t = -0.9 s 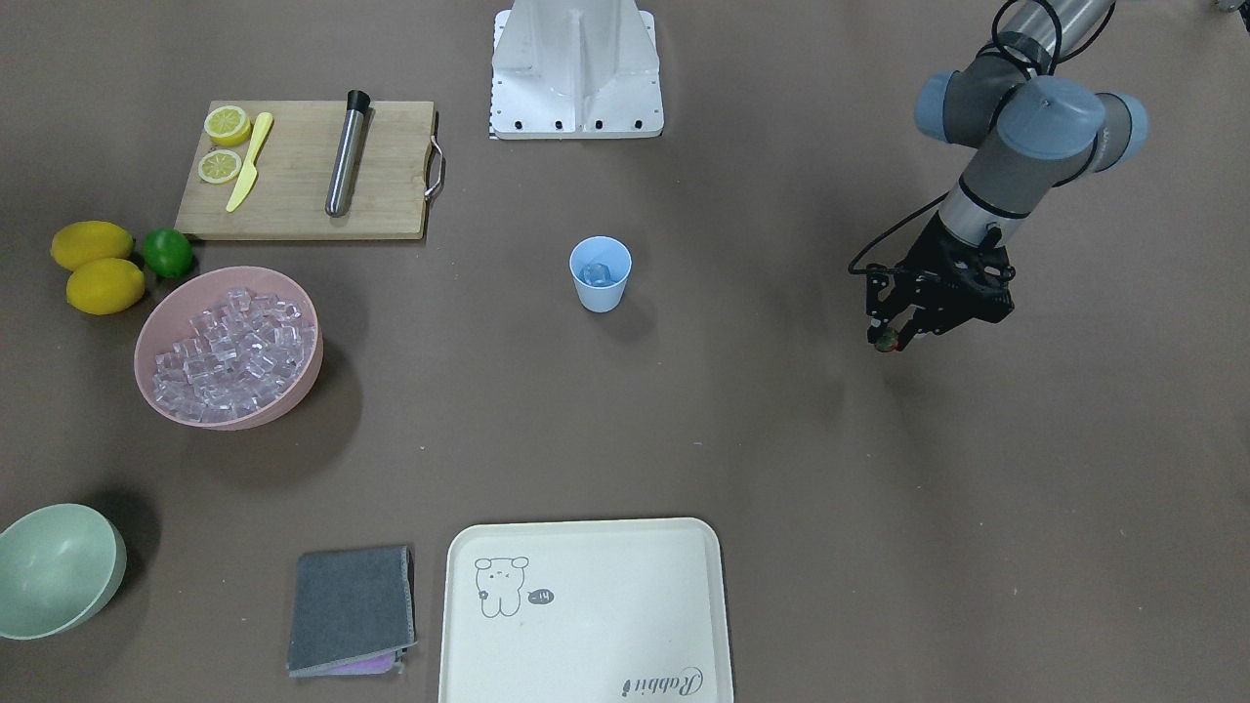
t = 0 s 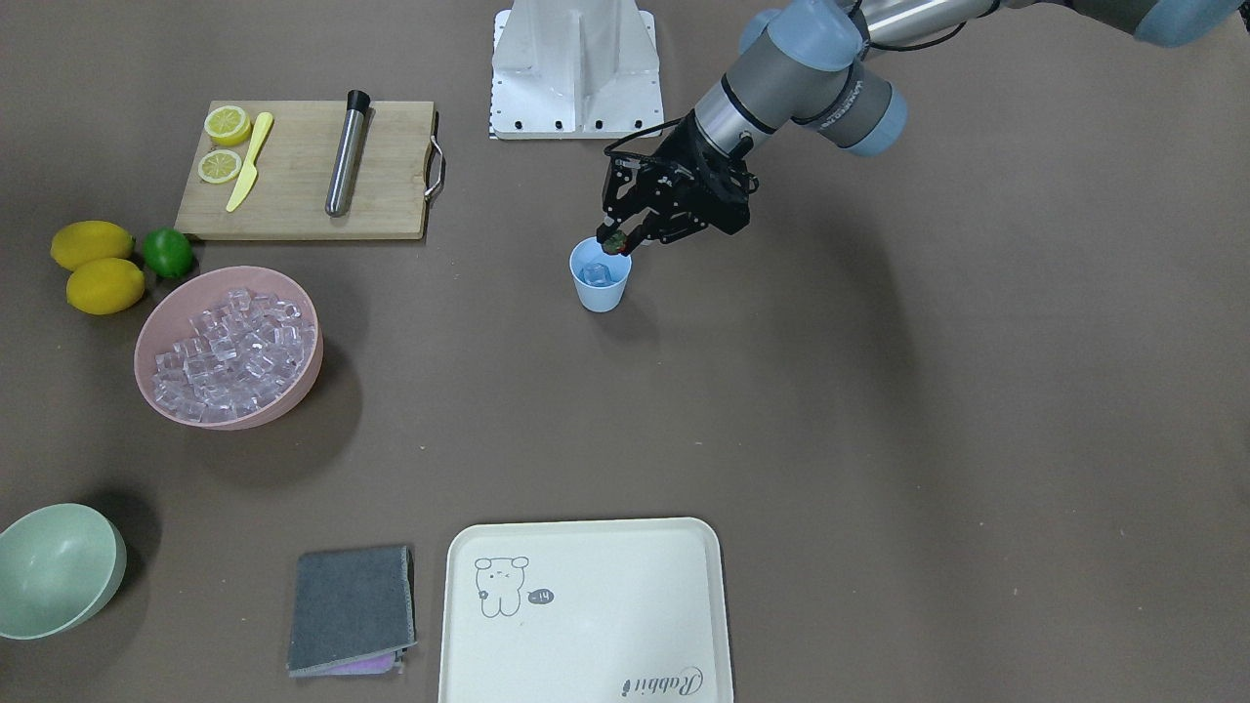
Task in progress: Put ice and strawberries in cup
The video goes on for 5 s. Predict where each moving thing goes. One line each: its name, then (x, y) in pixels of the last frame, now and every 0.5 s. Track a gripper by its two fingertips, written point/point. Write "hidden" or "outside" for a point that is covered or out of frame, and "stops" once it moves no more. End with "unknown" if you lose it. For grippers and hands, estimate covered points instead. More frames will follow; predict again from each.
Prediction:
red strawberry: (613, 242) (604, 263) (596, 281) stops
robot's left gripper: (624, 253)/(603, 242) (608, 254)/(588, 243) (634, 261)/(579, 233) (678, 288)/(618, 265) (831, 347)/(764, 328) (1099, 368)/(1020, 342) outside/(1231, 288) outside outside outside outside

